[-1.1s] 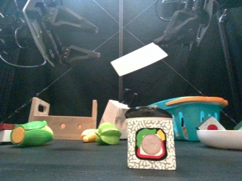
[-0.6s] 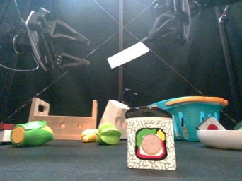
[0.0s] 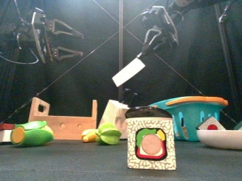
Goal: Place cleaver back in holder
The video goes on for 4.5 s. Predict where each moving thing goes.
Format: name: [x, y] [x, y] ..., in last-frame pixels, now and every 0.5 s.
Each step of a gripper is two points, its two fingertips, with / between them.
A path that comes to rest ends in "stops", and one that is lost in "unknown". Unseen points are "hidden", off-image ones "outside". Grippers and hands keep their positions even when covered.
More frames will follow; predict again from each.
white cleaver with black handle: [130, 70] [130, 77] [129, 86] [128, 88] [126, 91] [122, 96] [118, 102] [114, 108] stops
left gripper: [83, 37]/[82, 54] [76, 39]/[76, 56] [76, 42]/[76, 59] [75, 43]/[76, 60] [75, 43]/[76, 60] [75, 43]/[76, 60] [75, 44]/[75, 61] [74, 44]/[75, 61] [74, 45]/[75, 61] [73, 45]/[74, 62]
right gripper: [141, 53]/[143, 55] [138, 60]/[140, 62] [134, 70]/[137, 72] [133, 72]/[136, 74] [130, 75]/[133, 77] [127, 77]/[131, 79] [123, 77]/[130, 80] [120, 77]/[130, 81] [120, 78]/[130, 82] [123, 80]/[133, 85]

